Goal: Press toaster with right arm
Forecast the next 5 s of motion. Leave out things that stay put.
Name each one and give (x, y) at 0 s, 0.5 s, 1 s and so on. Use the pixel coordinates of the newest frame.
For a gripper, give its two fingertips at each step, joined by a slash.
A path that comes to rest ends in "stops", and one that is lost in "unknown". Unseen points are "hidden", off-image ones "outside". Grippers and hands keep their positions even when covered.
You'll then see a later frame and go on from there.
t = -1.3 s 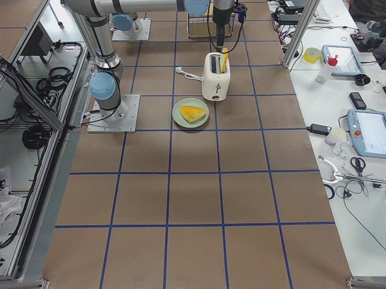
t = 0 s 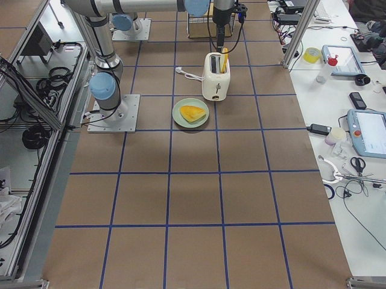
black robot gripper: (219, 51)/(221, 51) (220, 56)/(222, 56) (222, 61)/(224, 61) (224, 67)/(225, 67) (223, 73)/(225, 73) (222, 79)/(224, 79) (222, 83)/(223, 83) (221, 84)/(223, 84) stops

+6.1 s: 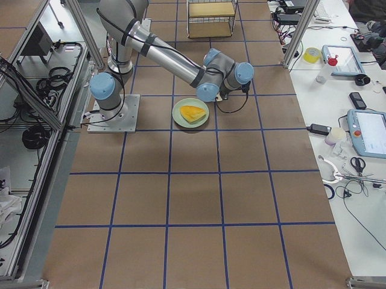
black robot gripper: (217, 90)/(219, 90) (218, 91)/(220, 91) (220, 93)/(221, 93) (223, 94)/(225, 94) (222, 88)/(225, 88) (221, 82)/(224, 82) (218, 68)/(221, 68) (215, 55)/(218, 55) (215, 52)/(218, 52) (215, 50)/(217, 50) (215, 49)/(217, 49)

